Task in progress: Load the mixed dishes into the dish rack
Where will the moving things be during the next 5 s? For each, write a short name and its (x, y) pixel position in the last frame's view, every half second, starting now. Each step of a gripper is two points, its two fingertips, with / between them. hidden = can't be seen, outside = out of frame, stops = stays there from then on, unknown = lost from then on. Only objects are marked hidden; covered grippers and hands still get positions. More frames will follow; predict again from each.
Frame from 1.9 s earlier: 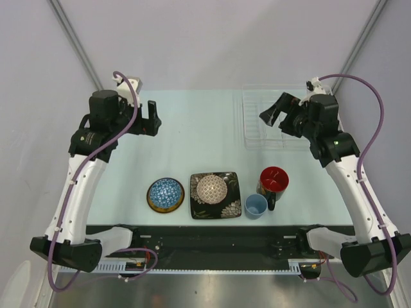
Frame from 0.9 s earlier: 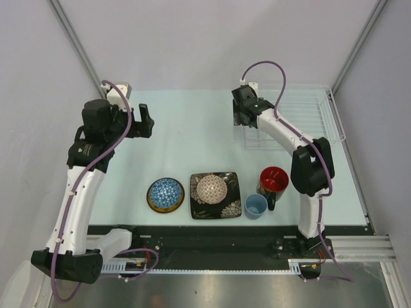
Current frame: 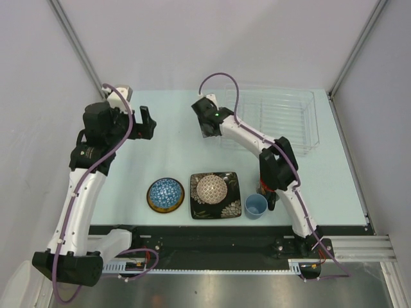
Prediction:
clear wire dish rack: (268, 120) (248, 124) (236, 126) (236, 126) (236, 126) (236, 126) (228, 132) (226, 133) stops
robot's left gripper: (131, 119)/(155, 122) (123, 128)/(147, 129) (127, 126)/(149, 126) (170, 117)/(188, 120) (173, 121)/(190, 125) (174, 131)/(190, 137) (166, 141)/(182, 149) (161, 141)/(178, 148) (155, 128)/(175, 135) (116, 137)/(138, 138) (115, 150)/(136, 149)
robot's right gripper: (210, 133)/(222, 130) (177, 146)/(191, 140) (183, 129)/(204, 121) (281, 105)/(303, 112) (275, 122)/(294, 129) (273, 131)/(286, 135) (264, 132)/(277, 136) (257, 133)/(277, 136) (241, 116)/(266, 115) (197, 188)/(213, 175) (192, 207)/(207, 194)

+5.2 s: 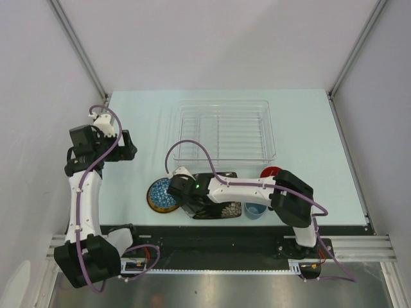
brown patterned bowl: (212, 189) (212, 189) (209, 176) (198, 134) (191, 111) (191, 113) (191, 121) (190, 125) stops
robot's left gripper: (114, 149)/(135, 149) (114, 151)/(135, 151) (112, 151)/(134, 151) (111, 150)/(134, 150) (112, 152)/(134, 152) (114, 154)/(135, 154) (114, 154)/(135, 154) (115, 154)/(136, 154) (116, 154)/(137, 154) (115, 154)/(136, 153) (108, 158)/(128, 153)
robot's right gripper: (194, 209)/(208, 196) (199, 201)/(206, 195) (203, 194)/(203, 194) (189, 133)/(189, 133) (190, 105)/(190, 105) (191, 101)/(191, 101) (190, 114)/(190, 114) (187, 117)/(188, 119) (188, 121)/(196, 127) (176, 156)/(189, 149) (173, 208)/(182, 193)

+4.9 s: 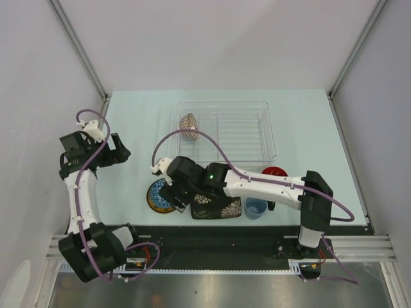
blue and red patterned bowl: (165, 193) hidden hidden hidden (166, 185) (177, 125) (180, 139) (184, 142) (187, 144) (189, 148) (188, 148)
robot's left gripper: (109, 157)/(129, 152) (107, 160)/(126, 154) (105, 161)/(123, 154) stops
robot's right gripper: (173, 206)/(183, 191) (167, 211)/(174, 196) (158, 212)/(164, 198) (161, 205)/(162, 203) (158, 196)/(158, 196) (176, 119)/(176, 119) (179, 134)/(179, 134) (185, 132)/(185, 132) (187, 136)/(187, 136) (188, 142)/(188, 142) (185, 147)/(191, 150)

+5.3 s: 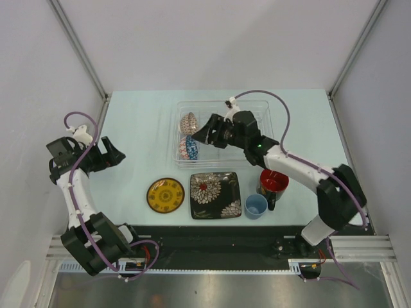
black floral square plate: (215, 196) (215, 196) (215, 196) (215, 196) (215, 196) (215, 196) (213, 195) (208, 194) (206, 193) (207, 197) (211, 198)
yellow round plate: (166, 195) (166, 195) (166, 195) (166, 195) (166, 195) (166, 195) (165, 196) (164, 197) (164, 197) (158, 198) (155, 200)
robot's left gripper: (106, 161)/(124, 155) (132, 163)/(150, 171) (161, 171)/(173, 188) (174, 174)/(183, 193) (181, 179)/(187, 199) (185, 184)/(189, 204) (185, 185)/(188, 206) (184, 186)/(188, 206) (185, 186)/(189, 206) (189, 174)/(196, 193) (160, 131)/(176, 147)
robot's right gripper: (192, 137)/(203, 140) (222, 171)/(235, 171) (228, 181)/(242, 181) (227, 187)/(241, 187) (225, 191)/(238, 191) (225, 191)/(236, 191) (223, 188)/(233, 188) (216, 184)/(224, 185) (212, 187)/(217, 187) (214, 192)/(218, 192) (223, 193)/(224, 193)

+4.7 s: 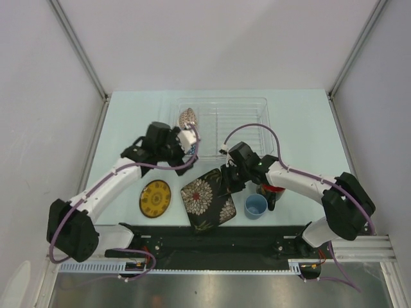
black floral square plate: (208, 200) (213, 196) (200, 114) hidden hidden hidden hidden hidden (226, 106) (226, 107) (219, 107)
robot's left gripper: (181, 148)/(193, 166) (159, 133)/(175, 149) (144, 138)/(162, 148) (148, 142)/(165, 149) (149, 139)/(165, 146) (150, 140)/(166, 147) stops
robot's right gripper: (219, 194)/(220, 194) (223, 190)/(224, 190) (221, 109)/(222, 107) (222, 84)/(223, 82) (212, 95)/(212, 94) (209, 96)/(210, 94) (211, 90)/(212, 88) (212, 88)/(212, 86) (210, 97)/(211, 95) (211, 100)/(211, 98) (204, 100)/(205, 96)

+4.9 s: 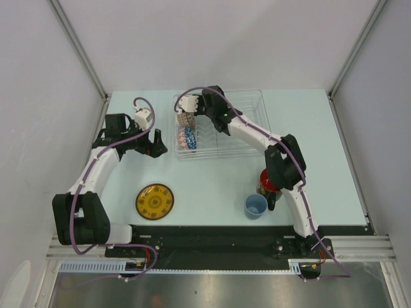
black floral square plate: (220, 107) (210, 104) (203, 103) stops
yellow round plate: (155, 201) (155, 201) (155, 201) (155, 201) (155, 201) (155, 201) (156, 201) (174, 195) (182, 194) (189, 195) (190, 199)
robot's left gripper: (151, 142)/(167, 149) (151, 142)/(167, 149) (151, 142)/(167, 149) (144, 141)/(160, 148) (125, 169)/(140, 186) (124, 188)/(135, 207) (129, 190)/(136, 210) (150, 177)/(154, 198) (163, 178)/(166, 199) (168, 184)/(171, 204) (171, 187)/(174, 207)
robot's right gripper: (205, 100)/(206, 96) (201, 101)/(202, 93) (194, 104)/(198, 85) (200, 105)/(220, 87) (202, 180)/(222, 171) (185, 190)/(203, 185) (189, 198)/(206, 192) (192, 194)/(209, 191) (194, 192)/(209, 190) (191, 189)/(203, 188) (193, 193)/(204, 191)

